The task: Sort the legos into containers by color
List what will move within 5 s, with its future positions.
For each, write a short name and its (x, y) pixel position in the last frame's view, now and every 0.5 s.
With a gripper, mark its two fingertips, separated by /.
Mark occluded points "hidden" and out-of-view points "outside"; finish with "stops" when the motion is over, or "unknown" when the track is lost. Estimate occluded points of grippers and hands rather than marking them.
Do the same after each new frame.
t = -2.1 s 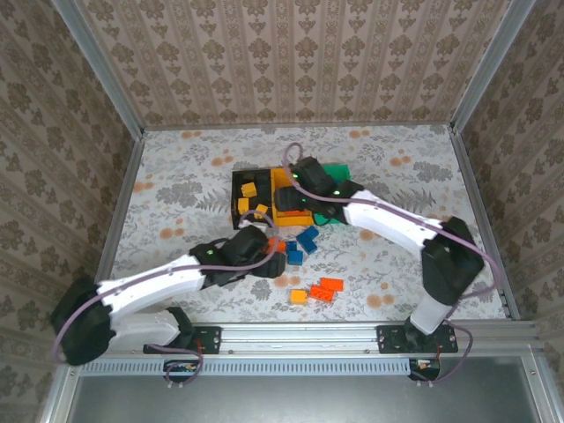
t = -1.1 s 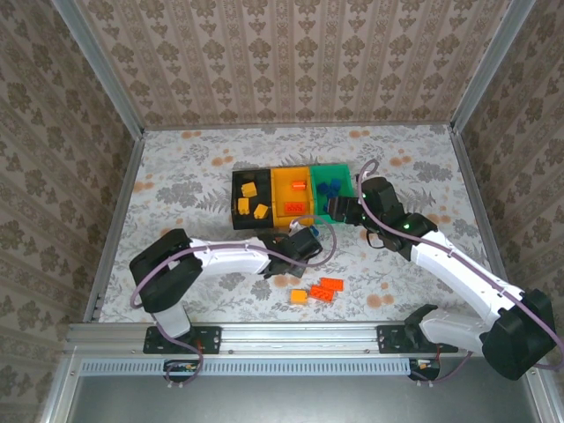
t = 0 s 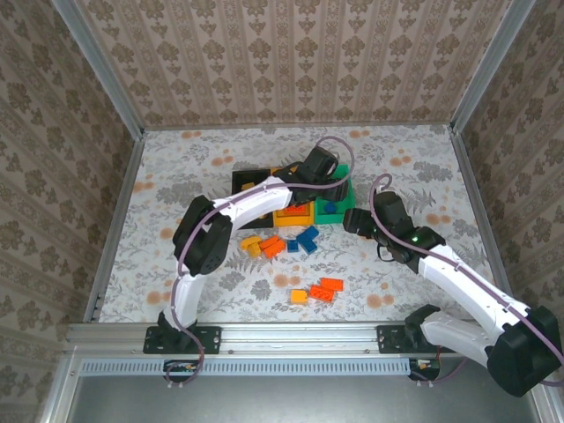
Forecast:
yellow square brick: (299, 296) (299, 296) hidden hidden hidden hidden hidden hidden (257, 197) stops
robot's left gripper: (322, 185)/(342, 189) (294, 189)/(321, 194) (224, 230)/(255, 230) (212, 239)/(243, 235) (214, 242)/(244, 238) (211, 253)/(241, 248) (212, 255)/(242, 250) (223, 254)/(252, 252) (239, 244)/(260, 246) (235, 243)/(253, 243) (218, 252)/(241, 250)
robot's right gripper: (350, 215)/(375, 219) (320, 251)/(340, 245) (291, 298)/(306, 279) (295, 303)/(305, 286) (293, 292)/(299, 284) (252, 204)/(261, 200) (239, 195)/(254, 189) (249, 195)/(271, 188) (286, 208)/(309, 203) (294, 202)/(317, 198) (298, 200)/(322, 197)

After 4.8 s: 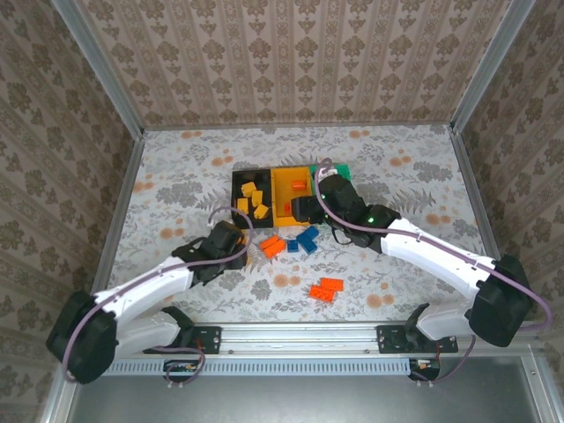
yellow square brick: (246, 257) hidden hidden hidden hidden hidden hidden (258, 196) stops
robot's left gripper: (224, 253)/(240, 252) (228, 260)/(254, 260) (229, 260)/(245, 259) (237, 255)/(246, 255) (248, 199)/(258, 198) (248, 192)/(269, 190) (258, 217)/(289, 221) (241, 251)/(271, 251) (236, 249)/(265, 248) stops
robot's right gripper: (297, 202)/(320, 198) (300, 200)/(324, 197) (307, 200)/(331, 198) (309, 200)/(333, 198) (314, 204)/(338, 203) (319, 216)/(343, 214) (324, 255)/(347, 252) (307, 255)/(327, 249) (305, 250)/(318, 245) (308, 257)/(317, 253) (323, 205)/(332, 204)

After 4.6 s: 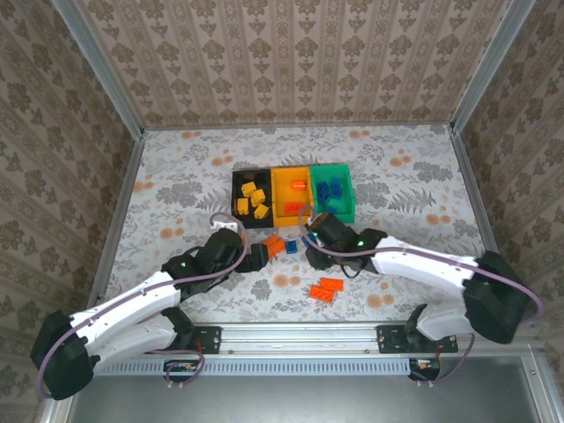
long blue brick: (311, 243) hidden hidden (337, 198) stops
long orange brick: (322, 293) (322, 293) (322, 293) (322, 293) (322, 293) (318, 295) (310, 300) (311, 300) hidden hidden (292, 196)
robot's left gripper: (233, 251)/(262, 250) (232, 253)/(262, 251) (232, 253)/(261, 251) (229, 253)/(258, 249) (228, 257)/(256, 253) (226, 258)/(254, 253) stops
robot's right gripper: (312, 254)/(320, 250) (324, 197)/(334, 197) (321, 191)/(342, 193) (317, 237)/(341, 233) (321, 301)/(342, 288) (311, 312)/(329, 298) (296, 302)/(314, 287) (303, 298)/(311, 290) (292, 230)/(301, 226) (285, 193)/(298, 190) (289, 201)/(313, 197)

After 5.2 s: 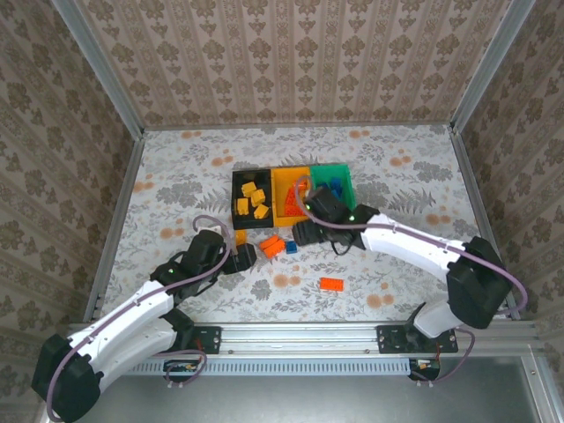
long orange brick: (331, 284) (331, 284) (327, 292) (325, 296) hidden hidden hidden hidden (300, 197) stops
robot's left gripper: (223, 257)/(250, 251) (223, 259)/(250, 252) (222, 261)/(249, 254) (222, 261)/(249, 254) (222, 262)/(248, 255) (221, 262)/(248, 255) (222, 251)/(250, 245) (227, 241)/(253, 240) (234, 240)/(245, 241) (237, 247)/(247, 248) (242, 197)/(251, 196)
robot's right gripper: (300, 232)/(323, 226) (316, 278)/(338, 273) (313, 297)/(332, 289) (317, 296)/(327, 289) (318, 281)/(325, 277) (289, 190)/(298, 189) (283, 185)/(303, 182) (294, 194)/(317, 192) (299, 189)/(323, 188) (305, 205)/(328, 204) (313, 218)/(336, 218)

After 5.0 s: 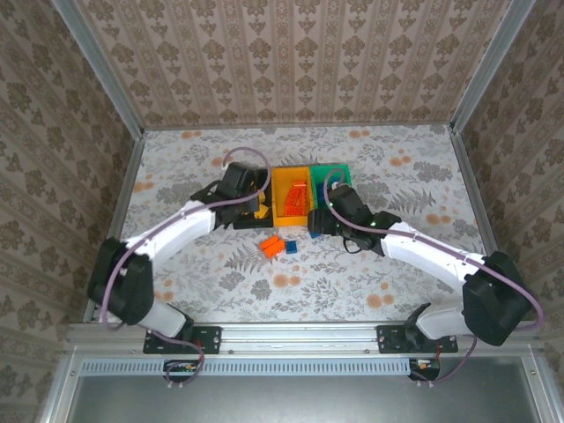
long orange brick: (275, 249) (275, 249) (273, 249) (272, 249) (270, 247) (269, 247) hidden hidden hidden (293, 208) (293, 208)
robot's left gripper: (241, 198)/(251, 197) (241, 186)/(263, 185) (252, 216)/(283, 219) (258, 244)/(282, 245) (234, 261)/(255, 261) (245, 253)/(275, 254) (251, 248)/(272, 248) (253, 249)/(270, 249) (275, 194)/(292, 194) (280, 185)/(308, 185) (264, 201)/(293, 202)
robot's right gripper: (313, 218)/(336, 218) (317, 222)/(340, 222) (314, 223)/(337, 223) (314, 223)/(337, 224) (314, 223)/(337, 223) (315, 223)/(337, 223) (317, 224)/(340, 224) (319, 223)/(342, 224) (325, 226)/(348, 227) (327, 228)/(350, 229) (313, 238)/(335, 236)

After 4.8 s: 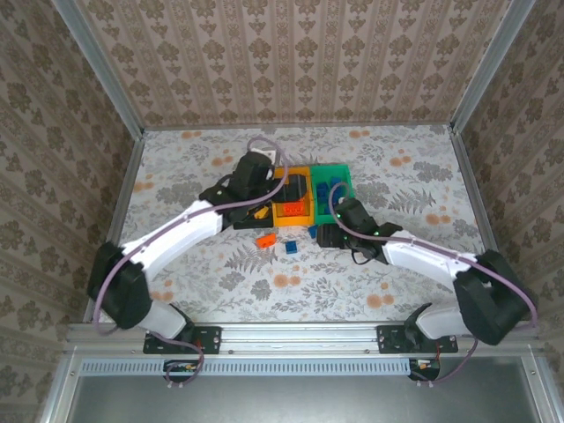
blue square brick: (315, 231) hidden hidden hidden hidden hidden (338, 193) stops
robot's left gripper: (272, 183)/(302, 183) (245, 233)/(274, 232) (226, 252)/(254, 247) (221, 255)/(249, 249) (222, 254)/(250, 247) (222, 253)/(250, 247) (221, 253)/(249, 246) stops
robot's right gripper: (321, 234)/(344, 234) (309, 235)/(329, 232) (313, 233)/(322, 232) (322, 224)/(331, 222) (325, 190)/(336, 191) (309, 200)/(332, 198) (288, 243)/(309, 236) (284, 248)/(303, 241) (286, 240)/(302, 234) (293, 240)/(302, 237) (316, 214)/(325, 213)

